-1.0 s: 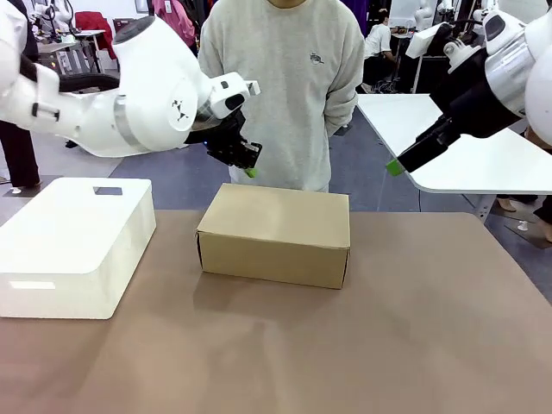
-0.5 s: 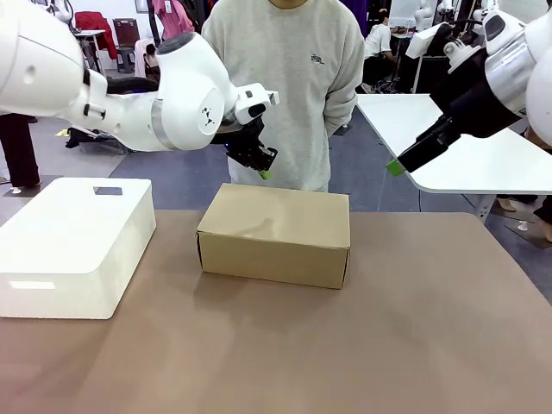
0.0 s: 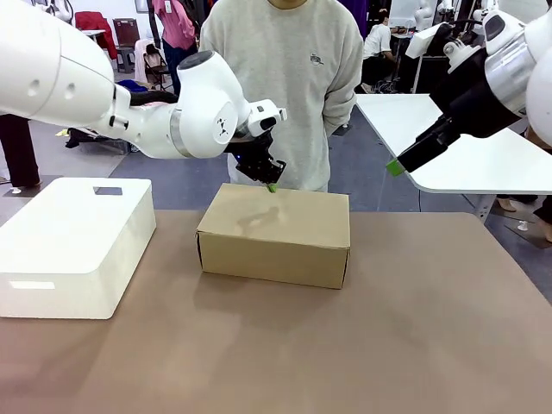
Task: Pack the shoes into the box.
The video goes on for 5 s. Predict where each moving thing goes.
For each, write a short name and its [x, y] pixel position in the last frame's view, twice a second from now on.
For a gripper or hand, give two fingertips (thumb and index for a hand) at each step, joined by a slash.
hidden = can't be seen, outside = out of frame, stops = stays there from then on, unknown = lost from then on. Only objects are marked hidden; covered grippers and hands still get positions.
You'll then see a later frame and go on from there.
brown cardboard shoe box: [274, 235] [274, 235] [274, 235] [274, 235] [274, 235] [274, 235] [274, 235] [274, 235] [283, 231] [293, 226] [348, 204]
hand on the left: outside outside outside outside outside outside outside [211, 208]/[204, 216] [219, 199]/[212, 211] [229, 187]/[221, 205] [273, 168]/[272, 198]
hand on the right: outside outside outside outside outside outside outside [363, 210]/[372, 216] [359, 201]/[370, 211] [355, 188]/[367, 205] [379, 158]/[394, 173]
robot's left gripper: [276, 190]/[276, 190] [276, 201]/[276, 201] [275, 176]/[275, 176] [275, 174]/[275, 174] [275, 174]/[275, 174] [271, 172]/[271, 172] [242, 170]/[239, 169] [209, 181]/[189, 172] [195, 186]/[164, 169] [193, 182]/[163, 163] [194, 187]/[165, 167]

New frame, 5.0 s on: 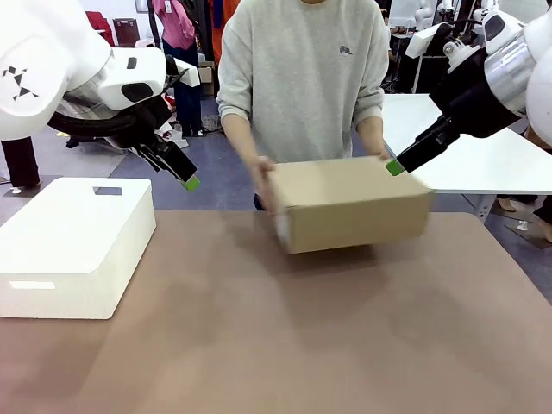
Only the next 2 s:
brown cardboard shoe box: [348, 204] [458, 145] [455, 148] stops
hand on the left: [273, 168]/[272, 198] [423, 149]/[442, 168] [439, 151]/[461, 167] [393, 174]/[402, 186] [324, 200]/[316, 208]
hand on the right: [379, 158]/[394, 173] [429, 103]/[434, 117] [415, 111]/[418, 124] [412, 109]/[414, 127] outside

